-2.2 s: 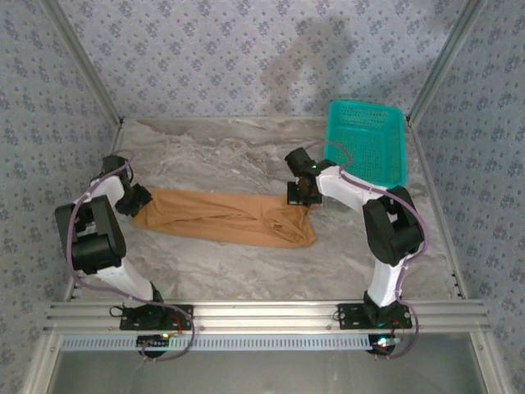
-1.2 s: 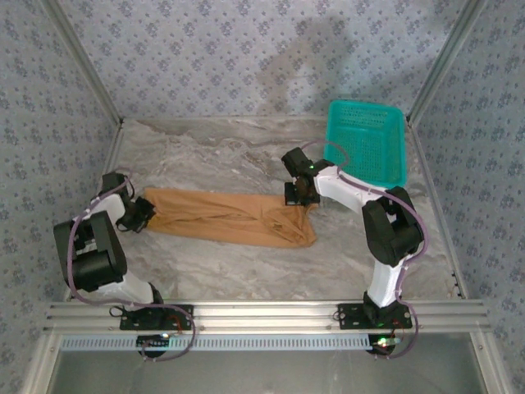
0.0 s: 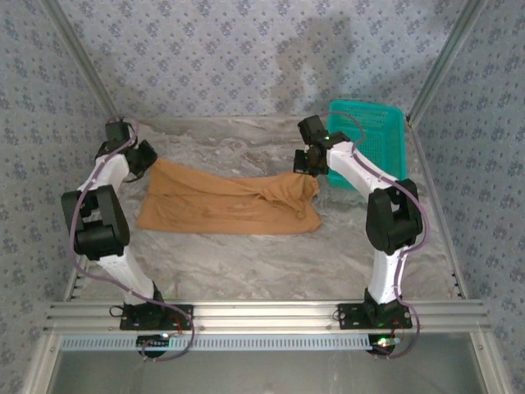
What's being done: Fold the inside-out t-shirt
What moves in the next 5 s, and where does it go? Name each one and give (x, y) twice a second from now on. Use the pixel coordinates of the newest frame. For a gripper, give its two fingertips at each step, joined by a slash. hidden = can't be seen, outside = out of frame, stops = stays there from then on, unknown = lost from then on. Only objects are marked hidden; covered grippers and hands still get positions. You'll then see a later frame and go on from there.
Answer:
orange-brown t-shirt: (229, 202) (230, 203) (231, 204) (233, 204) (233, 204) (233, 205) (233, 205) (232, 206) (228, 208) (224, 214) (228, 216)
robot's left gripper: (153, 158)/(153, 158) (165, 159)/(165, 159) (145, 185)/(145, 185) (148, 193)/(148, 193) (157, 195)/(157, 195) (156, 196)/(156, 196) (153, 197)/(153, 197) (145, 203)/(155, 194) (170, 186)/(179, 178) (153, 214)/(160, 202) (147, 215)/(156, 204)
robot's right gripper: (304, 169)/(304, 169) (304, 171)/(304, 171) (311, 180)/(311, 180) (310, 179)/(313, 179) (296, 208)/(307, 209) (299, 215)/(299, 215) (305, 217)/(305, 217) (293, 218)/(306, 216) (281, 198)/(289, 199) (282, 209)/(299, 208) (293, 209)/(312, 207)

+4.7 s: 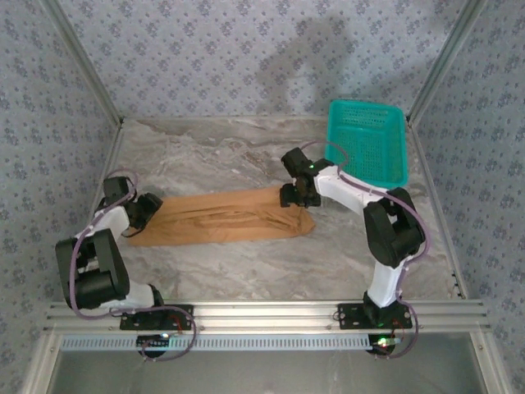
orange-brown t-shirt: (223, 217) (232, 216) (241, 216) (231, 216) (214, 217) (198, 217) (193, 219) (201, 220) (210, 226) (215, 232) (216, 232)
robot's left gripper: (150, 216)/(158, 204) (147, 216)/(156, 204) (163, 211)/(172, 201) (153, 201)/(161, 190) (139, 201)/(145, 189) (128, 209)/(133, 196) (134, 215)/(138, 203) (157, 207)/(163, 197) (208, 182)/(215, 174) (175, 179)/(184, 171) (173, 236)/(184, 227)
robot's right gripper: (287, 203)/(307, 202) (295, 207)/(305, 206) (311, 208)/(311, 208) (308, 194)/(308, 194) (242, 182)/(243, 182) (185, 199)/(185, 199) (175, 215)/(189, 212) (230, 213)/(235, 212) (238, 250)/(243, 248) (251, 213)/(259, 211) (236, 228)/(244, 225)

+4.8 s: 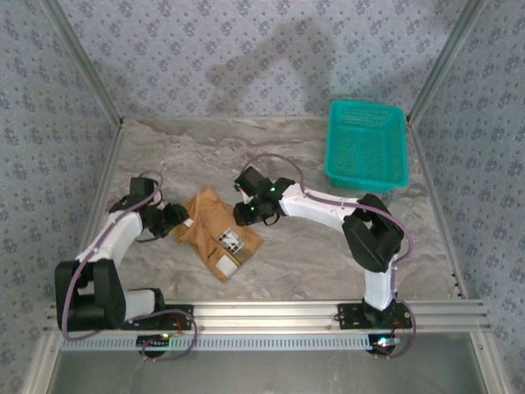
orange-brown t-shirt: (215, 232) (217, 233) (218, 233) (220, 233) (220, 233) (222, 235) (223, 234) (223, 231) (223, 196) (222, 149) (221, 178)
robot's left gripper: (176, 226)/(186, 218) (181, 236)/(183, 233) (179, 200)/(179, 200) (167, 196)/(187, 182) (160, 206)/(175, 192) (182, 215)/(194, 204) (200, 204)/(208, 197) (206, 199)/(206, 199) (203, 173)/(203, 173) (197, 127)/(198, 127) (206, 190)/(206, 190)
robot's right gripper: (240, 219)/(248, 217) (239, 237)/(247, 234) (242, 254)/(250, 251) (239, 205)/(256, 202) (230, 199)/(246, 195) (243, 201)/(243, 201) (244, 201)/(244, 201) (246, 199)/(246, 199) (242, 173)/(242, 173) (244, 121)/(244, 121) (247, 195)/(247, 195)

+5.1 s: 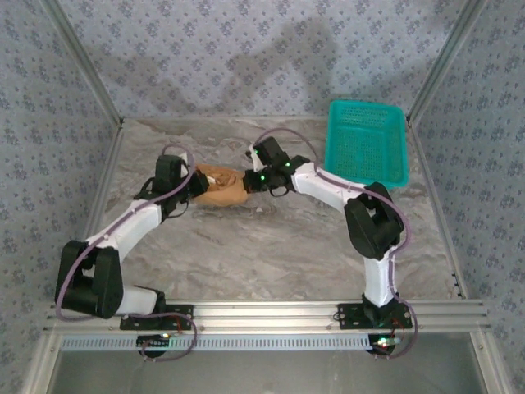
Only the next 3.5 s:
orange-brown t-shirt: (221, 185) (215, 176) (211, 176) stops
robot's left gripper: (205, 181)/(205, 181) (196, 175)/(196, 175) (179, 178)/(195, 170) (175, 175)/(201, 166) (169, 193)/(197, 190) (148, 205)/(178, 202) (151, 195)/(179, 193) (151, 188)/(179, 186)
robot's right gripper: (246, 185)/(246, 185) (236, 164)/(236, 164) (234, 165)/(247, 167) (261, 156)/(281, 154) (328, 186)/(360, 186) (360, 201)/(390, 206) (359, 188)/(389, 193) (356, 188)/(385, 192)

